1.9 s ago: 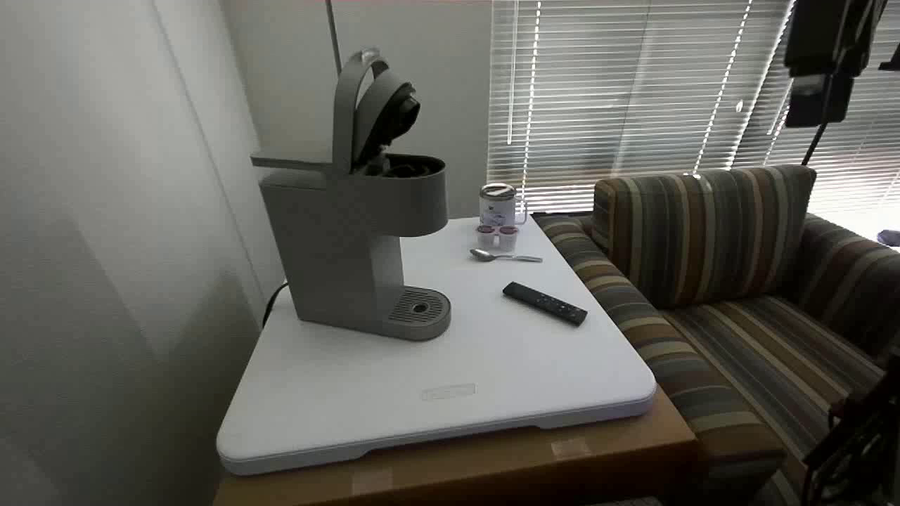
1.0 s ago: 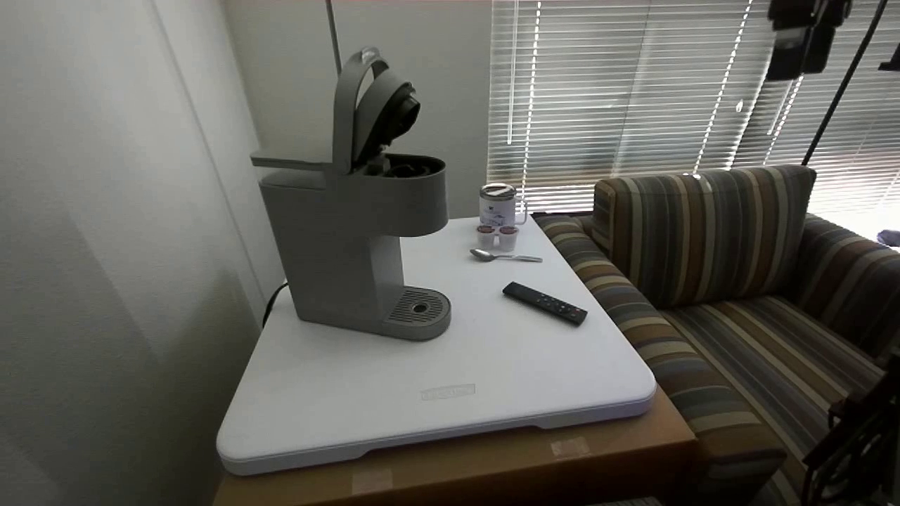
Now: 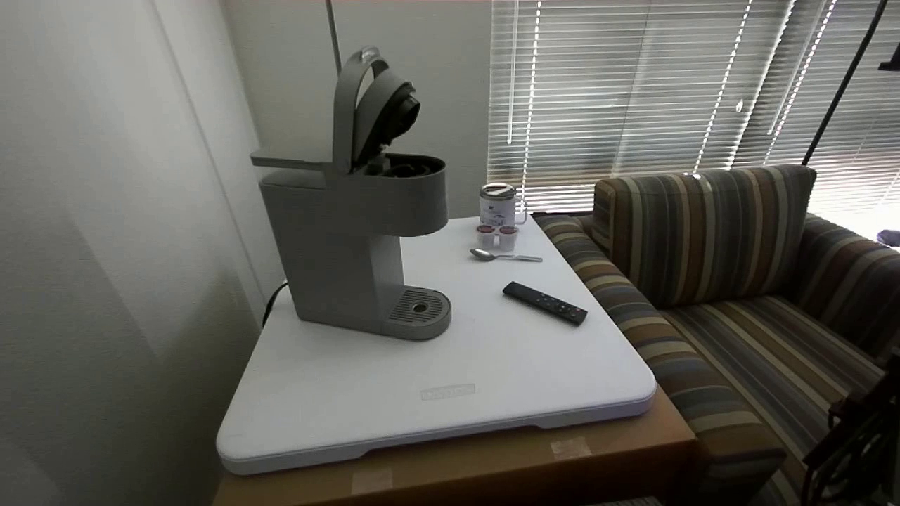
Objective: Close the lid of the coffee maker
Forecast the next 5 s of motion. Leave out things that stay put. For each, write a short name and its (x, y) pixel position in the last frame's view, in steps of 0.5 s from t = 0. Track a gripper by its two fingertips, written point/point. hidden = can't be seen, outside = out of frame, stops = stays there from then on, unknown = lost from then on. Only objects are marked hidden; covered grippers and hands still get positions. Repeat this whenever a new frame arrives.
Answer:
gripper: outside outside outside outside outside outside outside (334, 3)/(325, 10) (335, 27)/(335, 27) (355, 47)/(355, 47) (370, 54)/(370, 54)

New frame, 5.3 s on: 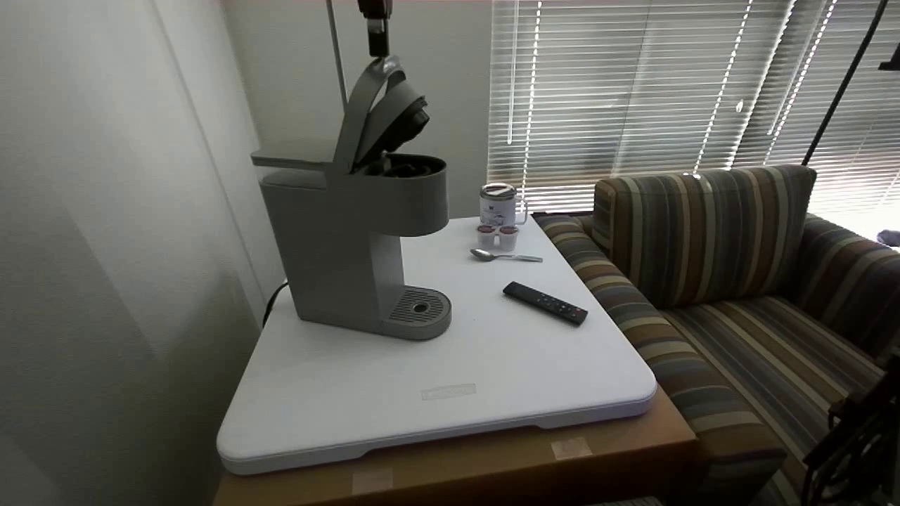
gray coffee maker lid: (381, 118) (383, 121) (385, 124) (386, 126) (387, 126) (387, 127) (385, 136) (385, 147) stops
gripper: (379, 58)/(379, 58) (389, 64)/(389, 64) (392, 66)/(392, 66) (397, 69)/(397, 69) (397, 69)/(397, 69) (398, 70)/(398, 70) (406, 81)/(406, 81) (407, 142)/(407, 142) (403, 150)/(403, 150) (392, 114)/(392, 114) (403, 100)/(403, 100)

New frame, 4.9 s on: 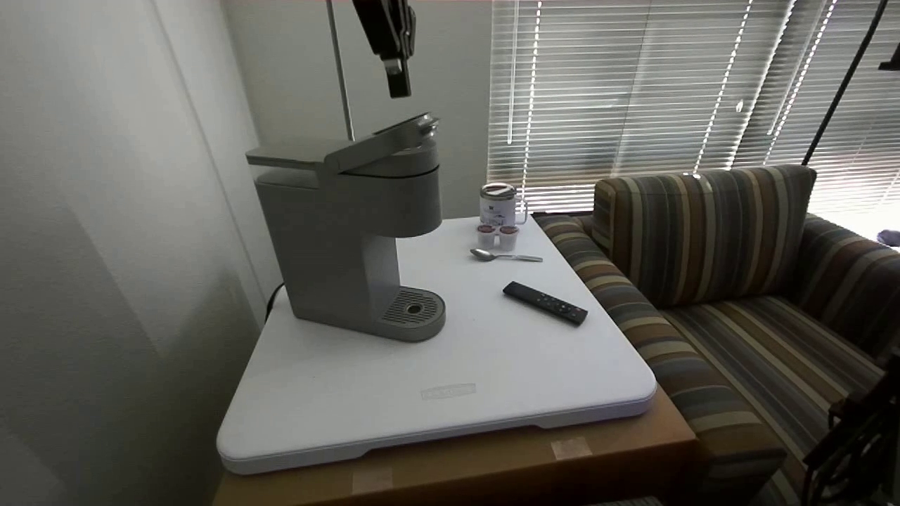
gripper: (401, 100)/(401, 100) (411, 116)/(411, 116) (414, 127)/(413, 127) (413, 133)/(413, 133) (418, 161)/(418, 161) (418, 161)/(418, 161) (417, 160)/(417, 160) (415, 159)/(415, 159) (397, 151)/(397, 151) (395, 147)/(395, 147) (389, 143)/(388, 143)

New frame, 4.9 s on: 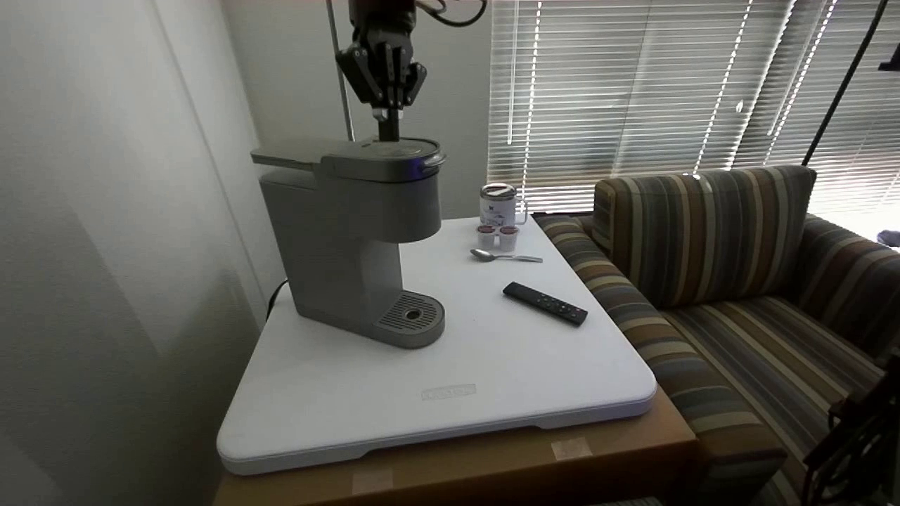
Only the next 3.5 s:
gripper: (390, 144)/(390, 144) (388, 144)/(387, 144) (396, 137)/(395, 137) (414, 136)/(413, 136) (423, 122)/(403, 123) (437, 97)/(380, 99) (440, 82)/(371, 82) (439, 82)/(369, 81)

